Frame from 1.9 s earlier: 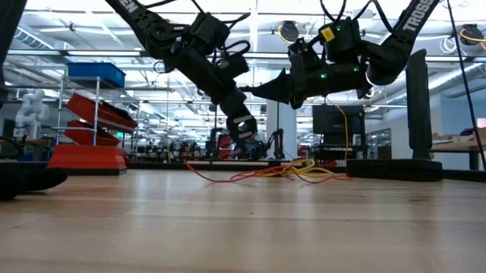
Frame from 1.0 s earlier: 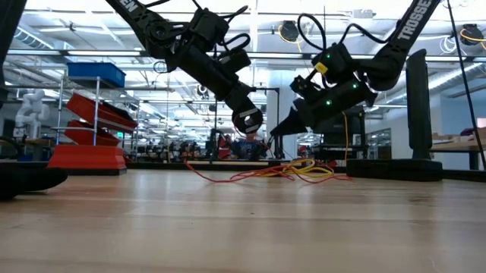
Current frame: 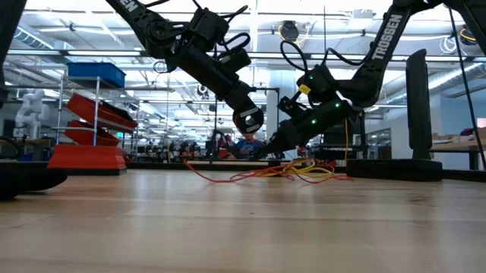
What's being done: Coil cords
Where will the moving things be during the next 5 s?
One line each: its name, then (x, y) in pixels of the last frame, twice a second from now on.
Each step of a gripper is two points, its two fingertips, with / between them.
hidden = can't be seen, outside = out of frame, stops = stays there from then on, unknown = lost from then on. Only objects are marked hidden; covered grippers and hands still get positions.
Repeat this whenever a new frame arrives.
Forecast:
black cord spool: (248, 119) (244, 125) (245, 120) (246, 114) (258, 88) (265, 69) (270, 48) (260, 6) hidden hidden hidden
red cord: (270, 173) (270, 173) (269, 169) (268, 164) (267, 160) (268, 155) (268, 150) (267, 140) (267, 129) (279, 119) (318, 102)
robot's left gripper: (254, 107)/(254, 107) (254, 112)/(254, 112) (244, 120)/(244, 120) (252, 103)/(252, 103) (263, 79)/(263, 79) (263, 67)/(263, 67) (264, 40)/(264, 40) outside outside outside outside
robot's right gripper: (264, 151)/(264, 151) (269, 150)/(269, 150) (261, 135)/(261, 135) (245, 106)/(245, 106) (240, 96)/(240, 96) (241, 85)/(241, 85) (252, 68)/(252, 68) (256, 67)/(256, 67) (271, 52)/(271, 52) (304, 85)/(305, 85) (366, 80)/(366, 79)

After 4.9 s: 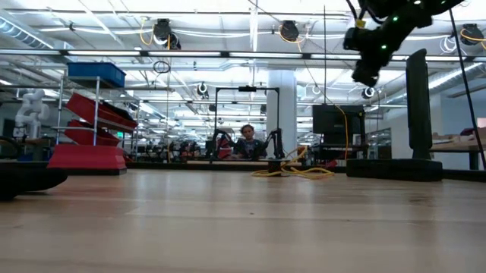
black cord spool: hidden (226, 0) (237, 14) (247, 30) (252, 26) (258, 27) (259, 28) (260, 26) (259, 29) (248, 49) (232, 87)
red cord: (311, 102) (346, 102) (332, 128) (299, 146) (291, 148) (290, 148) (290, 148) (290, 148) (290, 148) (291, 152) (292, 157)
robot's left gripper: outside outside outside (249, 24)/(249, 24) (253, 18)/(253, 18) (261, 18)/(261, 18) (261, 19)/(261, 19) (262, 17)/(262, 17) (263, 15)/(263, 15) (255, 41)/(255, 41) (234, 78)/(234, 78)
robot's right gripper: (353, 80)/(354, 80) (389, 81)/(389, 81) (381, 98)/(383, 95) (351, 92)/(348, 98) (299, 81)/(298, 88) (255, 83)/(256, 87) (243, 80)/(243, 85) (240, 78)/(240, 81) (238, 79)/(238, 79) (245, 104)/(245, 104) (247, 99)/(247, 99)

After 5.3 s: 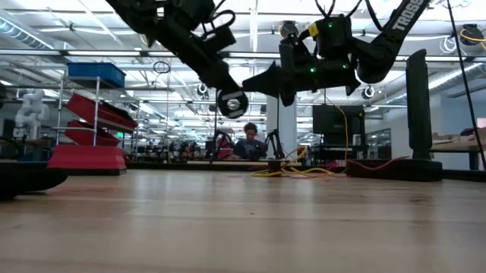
black cord spool: (232, 103) (243, 101) (250, 100) (251, 99) (253, 99) (256, 96) (260, 87) (260, 79) (250, 82) (225, 103) (231, 103)
red cord: (292, 157) (286, 157) (283, 158) (283, 158) (284, 158) (287, 157) (288, 155) stops
robot's left gripper: (239, 92)/(239, 92) (252, 94)/(252, 94) (256, 87)/(256, 87) (258, 86)/(258, 86) (258, 87)/(258, 87) (261, 81)/(261, 81) (265, 73)/(265, 73) (267, 59)/(267, 59) (256, 67)/(256, 67) (232, 91)/(232, 91) (240, 94)/(240, 94)
robot's right gripper: (245, 84)/(245, 84) (246, 97)/(246, 97) (247, 124)/(248, 127) (219, 136)/(219, 139) (219, 136)/(219, 136) (233, 141)/(233, 141) (237, 132)/(237, 132) (235, 118)/(235, 118) (243, 125)/(243, 125) (243, 120)/(243, 120) (237, 95)/(237, 95)

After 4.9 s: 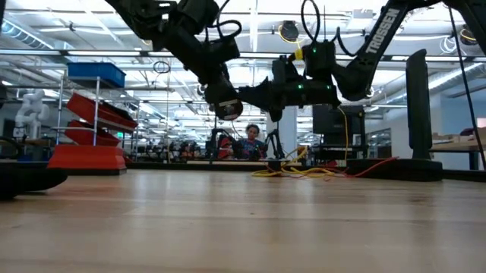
black cord spool: (228, 105) (245, 92) (258, 70) (260, 41) (238, 77) (222, 94) (239, 99) (250, 83) (251, 87) (258, 74) (250, 89)
red cord: (284, 153) (287, 152) (290, 146) (293, 136) (293, 141) (290, 141) (300, 138) (292, 144) (291, 146) stops
robot's left gripper: (236, 95)/(236, 95) (250, 80)/(250, 80) (258, 56)/(258, 56) (260, 32)/(260, 32) (244, 65)/(244, 65) (231, 82)/(231, 82) (245, 88)/(245, 88) (254, 71)/(254, 71) (255, 76)/(255, 76) (260, 62)/(260, 62) (255, 76)/(255, 76)
robot's right gripper: (239, 96)/(239, 96) (234, 91)/(234, 91) (231, 87)/(231, 88) (240, 91)/(240, 91) (248, 91)/(248, 91) (248, 92)/(248, 92) (245, 75)/(245, 75) (243, 74)/(243, 74) (234, 73)/(234, 73) (233, 72)/(233, 72) (231, 82)/(231, 82)

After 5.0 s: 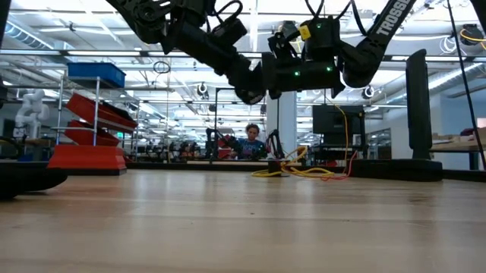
black cord spool: (250, 89) (253, 91) (255, 87) (257, 83) (257, 81) (257, 79) (256, 82) (255, 84) stops
red cord: (289, 146) (289, 147) (289, 146) (289, 145) (289, 145) (290, 144) (293, 142) (296, 141) (300, 137) (302, 134) (301, 132)
robot's right gripper: (231, 82)/(231, 82) (230, 83)/(230, 83) (228, 88)/(228, 88) (231, 90)/(231, 90) (232, 87)/(232, 87) (240, 89)/(243, 89) (246, 87)/(247, 88) (262, 91)/(263, 92) (276, 85)/(277, 85) (282, 77)/(283, 77) (283, 72)/(283, 72)

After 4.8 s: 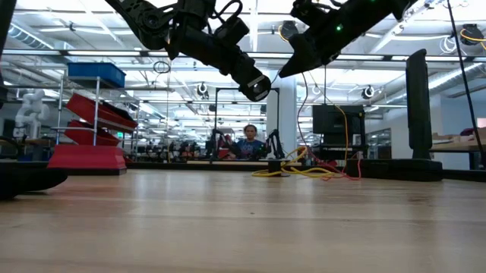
black cord spool: (255, 86) (257, 89) (261, 85) (264, 78) (266, 73) (267, 69) (267, 67) (267, 67) (267, 72) (267, 77) (267, 81)
red cord: (302, 133) (299, 130) (295, 132) (293, 136) (290, 136) (287, 136) (286, 136) (286, 136) (291, 134) (296, 131) (292, 134)
robot's left gripper: (260, 73)/(260, 73) (261, 75)/(261, 75) (265, 72)/(265, 72) (268, 65)/(268, 65) (270, 60)/(270, 60) (271, 55)/(271, 55) (272, 52)/(272, 52) (273, 56)/(273, 56) (273, 63)/(273, 63) (273, 65)/(273, 65) (274, 68)/(274, 68)
robot's right gripper: (282, 75)/(282, 75) (272, 57)/(272, 57) (260, 61)/(260, 61) (260, 73)/(260, 73) (248, 88)/(248, 88) (244, 84)/(244, 84) (238, 97)/(239, 97) (247, 112)/(247, 112) (275, 109)/(276, 109) (283, 103)/(284, 103) (298, 113)/(299, 112)

